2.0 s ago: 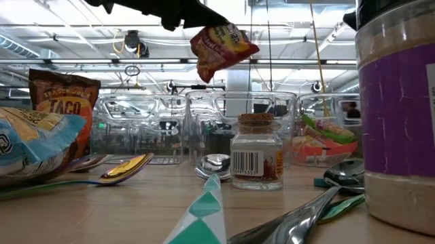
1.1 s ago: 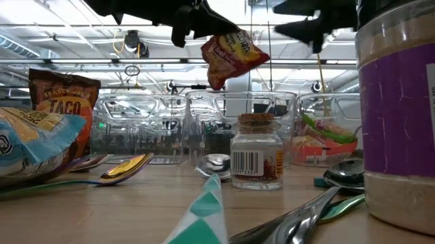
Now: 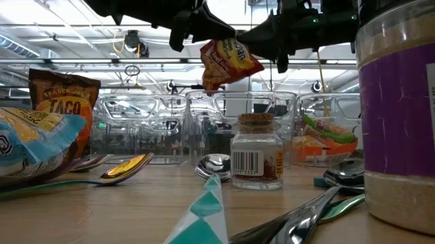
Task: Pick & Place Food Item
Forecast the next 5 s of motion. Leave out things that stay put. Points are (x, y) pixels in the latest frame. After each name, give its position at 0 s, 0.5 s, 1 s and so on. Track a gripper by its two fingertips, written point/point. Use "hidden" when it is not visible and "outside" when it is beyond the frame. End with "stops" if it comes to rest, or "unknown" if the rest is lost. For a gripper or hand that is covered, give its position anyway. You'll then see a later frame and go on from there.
red ramen packet: (229, 62) (235, 58) (294, 57) (338, 73) (343, 106) (347, 134) (349, 138) stops
robot's left gripper: (235, 31)/(235, 31) (232, 22)/(235, 23) (223, 27)/(231, 29) (222, 31)/(230, 33) (222, 33)/(230, 34) (222, 33)/(230, 35) (222, 34)/(230, 35) (220, 40)/(225, 40) (170, 17)/outside (110, 55)/(82, 15) (73, 113)/(47, 86)
robot's right gripper: (237, 51)/(238, 56) (241, 44)/(241, 44) (292, 43)/(292, 43) (333, 55)/(333, 55) (344, 98)/(344, 98) (338, 121)/(334, 122) (336, 111)/(325, 118) (320, 81)/(311, 90) (305, 45)/(299, 58) outside/(295, 12) outside

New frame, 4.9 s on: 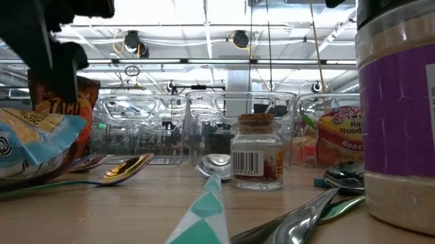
light blue ramen packet: (29, 145) (29, 145) (31, 147) (88, 81) (143, 31) (192, 45) (212, 58) (215, 70) (216, 75) (221, 72) (253, 60)
robot's left gripper: (76, 104)/(49, 73) (71, 132)/(51, 114) (59, 139)/(49, 132) (61, 75)/(61, 74) outside (210, 3)/(210, 2) (218, 38)/(219, 38) (220, 42)/(220, 42) (220, 43)/(220, 43) (220, 42)/(221, 42) (217, 30)/(221, 28)
robot's right gripper: outside outside outside outside outside outside (276, 15)/(278, 27) (231, 43)/(239, 56) (222, 61)/(229, 69) (225, 65)/(225, 66) (262, 45)/(262, 45)

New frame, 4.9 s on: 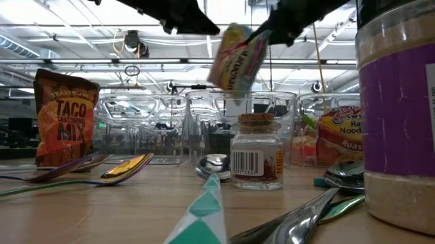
light blue ramen packet: (238, 60) (315, 60) (340, 96) (341, 103) (337, 109) (334, 113) (335, 114) (336, 114) (334, 104) (332, 117) (334, 129)
robot's right gripper: (249, 51)/(249, 51) (320, 48)/(320, 48) (355, 85)/(355, 85) (371, 86)/(370, 86) (342, 98)/(342, 98) (335, 91)/(330, 92) (302, 54)/(297, 63) (326, 116)/(322, 115) (324, 96)/(324, 96) (323, 115)/(323, 115) (346, 132)/(346, 132)

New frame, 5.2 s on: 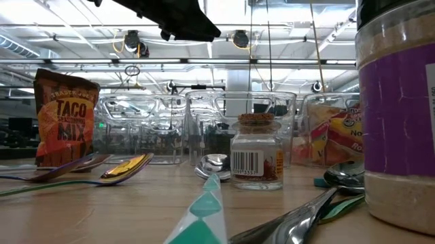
robot's left gripper: (214, 39)/(221, 34) (214, 40)/(220, 35) (214, 40)/(221, 35) (214, 40)/(220, 35) (214, 41)/(220, 37) (212, 44)/(219, 39) (212, 45)/(218, 40) (212, 46)/(219, 40) (159, 34)/(162, 24) outside outside
robot's right gripper: (345, 130)/(345, 130) (333, 85)/(328, 90) (338, 118)/(338, 118) (326, 52)/(325, 54) (336, 38)/(336, 38) (340, 46)/(340, 46) (342, 61)/(342, 61) (342, 73)/(342, 73) stops

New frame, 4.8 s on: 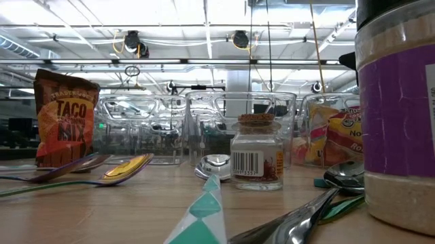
yellow ramen packet: hidden hidden hidden hidden hidden hidden hidden (12, 10) (174, 10) (229, 45) (254, 37)
robot's left gripper: outside outside outside outside outside outside outside outside outside (232, 25)/(232, 25) (255, 19)/(255, 19)

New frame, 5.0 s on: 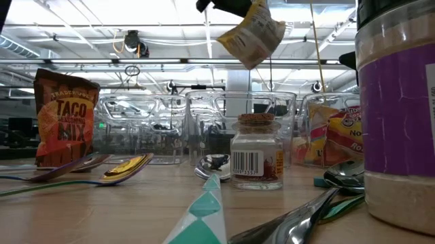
yellow ramen packet: (254, 37) (261, 40) (269, 43) (272, 45) (268, 46) (265, 47) (265, 48) (264, 48) (273, 59) (293, 85) (313, 111)
robot's left gripper: (255, 19)/(255, 19) (265, 24)/(266, 24) (268, 29)/(269, 29) (270, 28)/(270, 28) (264, 30)/(264, 30) (264, 31)/(264, 31) (265, 30)/(266, 30) (265, 31)/(265, 31) (259, 27)/(266, 28) (254, 29)/(266, 30) (257, 33)/(269, 32)
robot's right gripper: (341, 77)/(341, 77) (340, 63)/(340, 63) (342, 36)/(342, 37) (342, 30)/(342, 30) (326, 44)/(320, 61) (305, 31)/(301, 53) (290, 38)/(290, 57) (289, 46)/(289, 50) (293, 36)/(293, 36) (309, 57)/(309, 57) (312, 93)/(312, 93)

